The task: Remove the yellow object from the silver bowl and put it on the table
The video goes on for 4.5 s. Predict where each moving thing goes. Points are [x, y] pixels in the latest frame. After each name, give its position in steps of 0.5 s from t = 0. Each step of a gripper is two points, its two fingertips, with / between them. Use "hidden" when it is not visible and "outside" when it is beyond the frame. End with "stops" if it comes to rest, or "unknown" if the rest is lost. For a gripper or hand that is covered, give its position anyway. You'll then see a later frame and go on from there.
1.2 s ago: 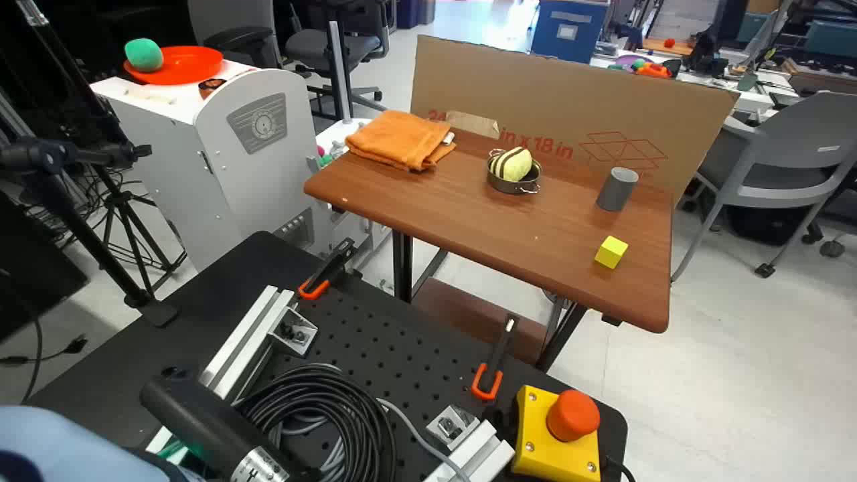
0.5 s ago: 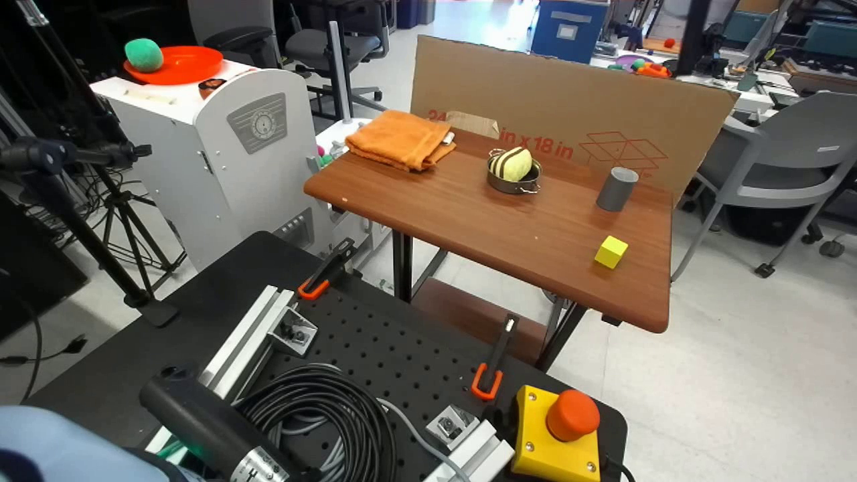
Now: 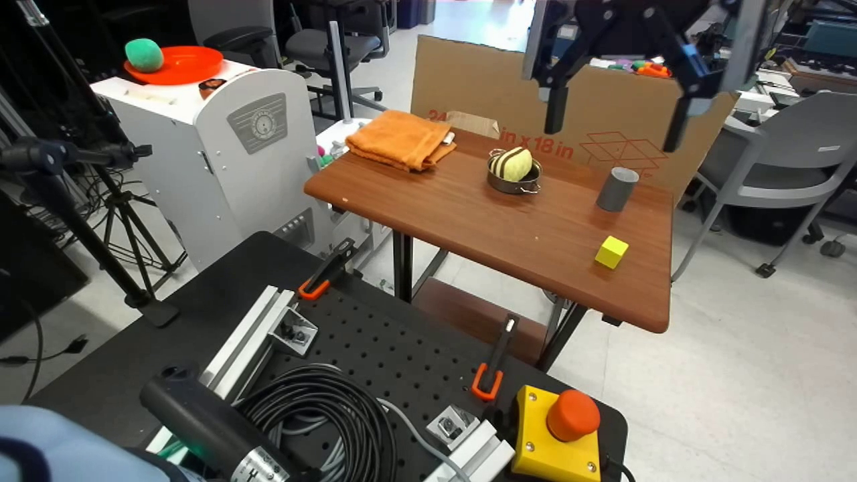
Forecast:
yellow plush with brown stripes: [510, 166] [510, 166] [510, 166] [510, 166] [512, 165] [513, 149] [507, 135] [495, 150] [493, 170] [520, 205]
gripper: [669, 149]/[559, 134] [582, 135]/[526, 116] [554, 140]/[511, 122] [532, 164]/[495, 148] [521, 176]/[501, 167] [517, 158]/[511, 156] [483, 124]/[478, 122] [452, 139]/[446, 137] [500, 175]/[493, 171] [524, 210]/[518, 206]

